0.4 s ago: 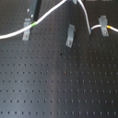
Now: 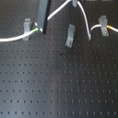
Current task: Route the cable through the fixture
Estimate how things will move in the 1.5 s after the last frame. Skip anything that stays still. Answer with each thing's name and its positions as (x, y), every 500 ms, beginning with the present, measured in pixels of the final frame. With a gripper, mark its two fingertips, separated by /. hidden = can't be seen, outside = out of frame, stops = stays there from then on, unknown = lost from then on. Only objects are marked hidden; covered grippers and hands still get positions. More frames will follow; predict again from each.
white cable with colored bands: (61, 8) (62, 10) (60, 12) (59, 14)
robot gripper: (74, 7)/(76, 5) (72, 11)/(74, 9) (66, 16)/(68, 14) (61, 21)/(62, 19)

